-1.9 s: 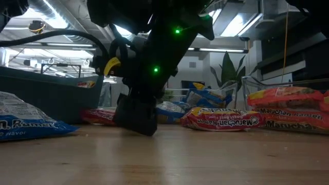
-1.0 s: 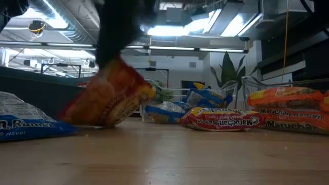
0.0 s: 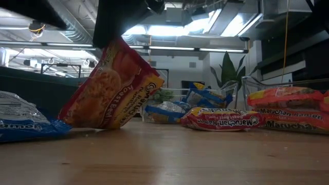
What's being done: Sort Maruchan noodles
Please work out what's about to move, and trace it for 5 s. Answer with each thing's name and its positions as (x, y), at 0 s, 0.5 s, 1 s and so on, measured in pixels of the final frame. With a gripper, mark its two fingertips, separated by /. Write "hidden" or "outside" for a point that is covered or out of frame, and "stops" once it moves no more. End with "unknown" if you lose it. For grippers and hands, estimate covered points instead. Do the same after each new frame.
red roast beef ramen packet: (112, 89) (119, 108) (125, 122) (126, 121) (128, 121) (128, 119) (120, 95) (68, 28) (20, 28) (14, 66) (11, 79)
blue ramen packet: (12, 117) (12, 117) (12, 117) (9, 117) (5, 118) stops
left gripper: (68, 28)/(65, 26) (70, 82)/(73, 71) (72, 126)/(80, 109) (74, 128)/(84, 115) (76, 129)/(87, 121) (78, 123)/(88, 117) (81, 97)/(85, 90) outside outside outside outside
right gripper: (98, 48)/(103, 47) (101, 50)/(106, 48) (109, 58)/(111, 54) (133, 91)/(129, 76) (158, 125)/(146, 97) (156, 133)/(150, 107) (139, 97)/(140, 82) (80, 29)/(88, 18) (19, 21)/(26, 18) (17, 68)/(26, 62) (23, 78)/(30, 68)

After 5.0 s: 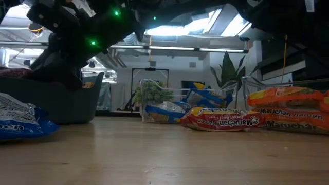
red roast beef ramen packet: (222, 119) (222, 119) (222, 119) (220, 119) (201, 120) (188, 122) (187, 123) (187, 122) (186, 120) stops
left gripper: outside outside outside outside outside (104, 34)/(104, 31) (147, 89)/(146, 86) (142, 131)/(144, 125) (141, 133)/(144, 128) (141, 136)/(145, 130) (139, 138)/(143, 132)
right gripper: (23, 78)/(30, 68) (89, 33)/(94, 30) (197, 61)/(194, 55) (229, 124)/(220, 110) (194, 117)/(189, 108) (189, 69)/(190, 65) (229, 16)/(230, 10) (231, 28)/(227, 15) (229, 49)/(221, 26) (228, 70)/(214, 37) (227, 95)/(207, 62)

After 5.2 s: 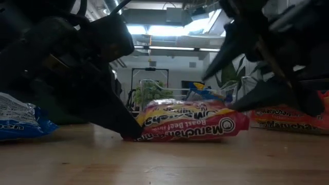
red roast beef ramen packet: (186, 121) (187, 119) (187, 119) (178, 114) (169, 109) (134, 68) (67, 16) (31, 38) (27, 61) (35, 67) (40, 70)
teal plastic bin: (37, 97) (37, 97) (37, 97) (37, 97) (37, 97) (37, 97) (37, 97) (37, 97) (37, 97) (44, 95) (45, 95)
right gripper: (227, 107)/(203, 80) (226, 69)/(197, 40) (240, 106)/(204, 92) (224, 105)/(187, 92) (208, 103)/(170, 91) (165, 68)/(131, 54) (93, 23)/(65, 5) (54, 47)/(25, 30) (47, 70)/(15, 56) (58, 71)/(32, 57) (84, 47)/(65, 29)

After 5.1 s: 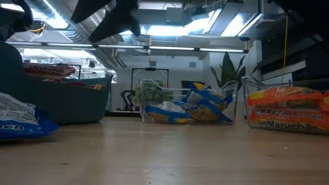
blue ramen packet: (4, 117) (4, 117) (4, 117) (2, 113) (1, 111) (1, 110) (4, 102) (3, 88) (10, 52) (57, 53) (113, 65)
right gripper: (89, 41)/(72, 22) (139, 22)/(122, 0) (127, 44)/(93, 22) (110, 72)/(73, 55) (73, 72)/(34, 44) (49, 102)/(5, 59) (9, 123)/(0, 75) (0, 119)/(0, 77) (4, 89)/(2, 42) (53, 85)/(50, 47) (113, 88)/(110, 65)

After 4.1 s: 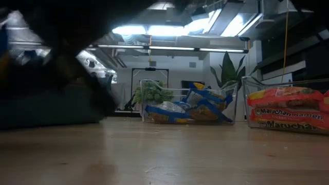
blue ramen packet: (11, 44) (68, 56) (124, 68) (169, 81) (171, 89) (163, 91) (163, 92) (163, 95) (164, 98) stops
right gripper: (5, 82)/(3, 33) (65, 86)/(62, 51) (124, 89)/(122, 68) (172, 95)/(169, 85) (173, 101)/(171, 92) (168, 95)/(170, 89) (169, 81)/(169, 78) (171, 79)/(169, 77) (172, 94)/(170, 91) (172, 44)/(171, 41) outside

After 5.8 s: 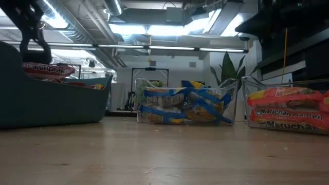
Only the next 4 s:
left gripper: outside (47, 32)/(45, 31) (44, 42)/(42, 40) (45, 51)/(43, 49) (47, 61)/(45, 59) (49, 69)/(47, 67) stops
right gripper: (235, 30)/(236, 29) (239, 58)/(240, 57) (240, 67)/(241, 66) stops

